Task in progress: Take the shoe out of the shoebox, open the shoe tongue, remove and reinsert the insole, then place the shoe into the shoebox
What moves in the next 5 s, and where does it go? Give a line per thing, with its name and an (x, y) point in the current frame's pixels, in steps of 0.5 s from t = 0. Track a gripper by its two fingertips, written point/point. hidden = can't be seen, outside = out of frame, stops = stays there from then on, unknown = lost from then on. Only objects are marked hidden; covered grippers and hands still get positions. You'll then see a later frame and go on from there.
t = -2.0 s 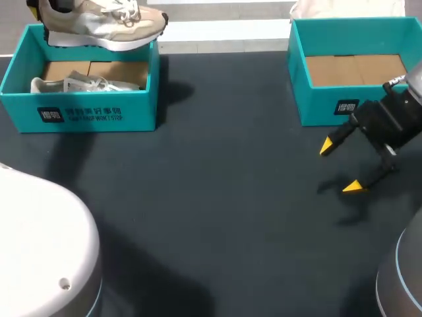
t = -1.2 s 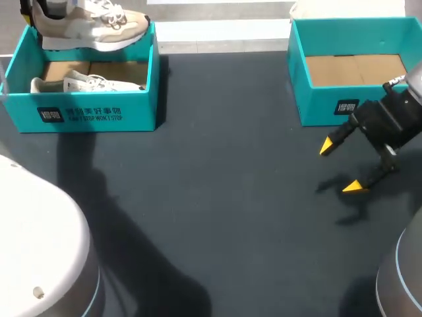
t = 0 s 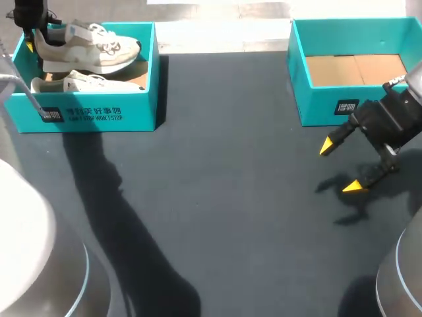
beige sneaker: (86, 50) (90, 58) (92, 61) stops
robot's left gripper: (42, 54)/(35, 53) (47, 62)/(40, 61) (50, 68)/(43, 68) (62, 63)/(35, 61) (60, 50)/(30, 48) (58, 35)/(27, 34) (55, 34)/(22, 34) (55, 36)/(22, 35) stops

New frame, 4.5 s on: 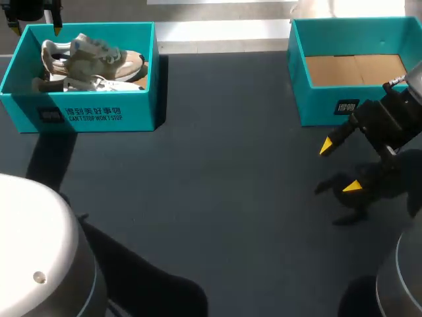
white sneaker with black logo: (87, 92) (87, 92) (87, 92) (87, 92) (87, 92) (87, 92) (87, 92) (87, 90) (88, 87) (83, 75) (73, 42)
robot's left gripper: (55, 36)/(22, 36) (54, 36)/(21, 38) (61, 48)/(26, 49) (62, 57)/(27, 59) (59, 74)/(24, 74) (53, 82)/(22, 84) (50, 91)/(25, 92) (45, 99)/(33, 100) (39, 97)/(35, 97) (30, 71)/(26, 72) (15, 40)/(11, 40)

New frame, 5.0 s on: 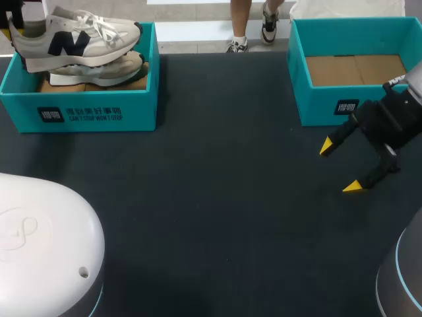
white sneaker with black logo: (73, 42) (71, 41) (84, 57) (96, 69) (107, 77) (152, 106) (183, 129) (200, 146) (223, 158) (245, 171) (249, 173)
robot's left gripper: (15, 40)/(11, 40) (12, 39)/(7, 39) (23, 54)/(19, 54) (37, 73)/(32, 73) (40, 75)/(35, 75) (90, 108)/(85, 108) (108, 119)/(103, 120) (132, 145)/(128, 146) (178, 176)/(174, 177) (187, 176)/(183, 177) (187, 176)/(183, 177)

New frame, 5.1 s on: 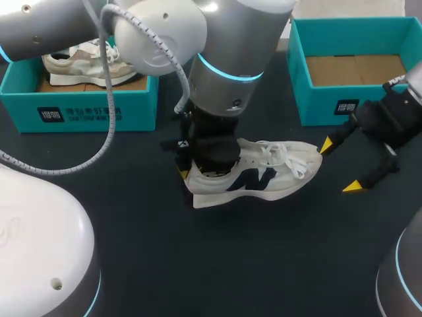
white sneaker with black logo: (249, 173) (251, 191) (254, 208) (255, 218) stops
robot's left gripper: (187, 176)/(183, 177) (186, 181)/(182, 182) (191, 205)/(187, 205) (199, 221)/(195, 222) (211, 218)/(191, 224) (207, 190)/(179, 210) (193, 179)/(173, 207) (183, 187)/(170, 217) (176, 194)/(168, 226) (177, 191)/(171, 225) (173, 199)/(171, 233)

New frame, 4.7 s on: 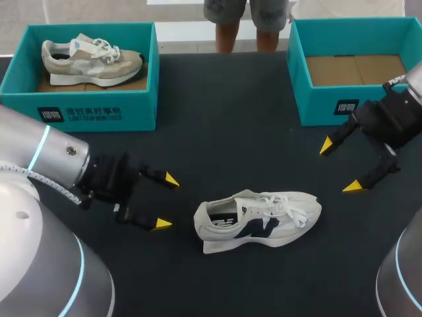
robot's left gripper: (176, 191)/(170, 226) (174, 205)/(174, 240) (168, 208)/(171, 244) (170, 210)/(174, 245) (181, 212)/(187, 245) (194, 209)/(202, 242) (210, 208)/(217, 241) (219, 213)/(227, 245) (220, 215)/(225, 242) (215, 212)/(219, 239) (215, 212)/(219, 238)

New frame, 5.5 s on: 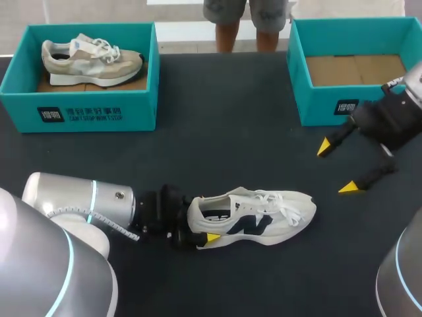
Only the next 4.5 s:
robot's right gripper: (338, 194)/(320, 161) (317, 199)/(304, 164) (311, 204)/(301, 170) (294, 207)/(281, 171) (295, 208)/(282, 171) (295, 208)/(282, 171) (301, 204)/(278, 168) (294, 196)/(268, 161) stops

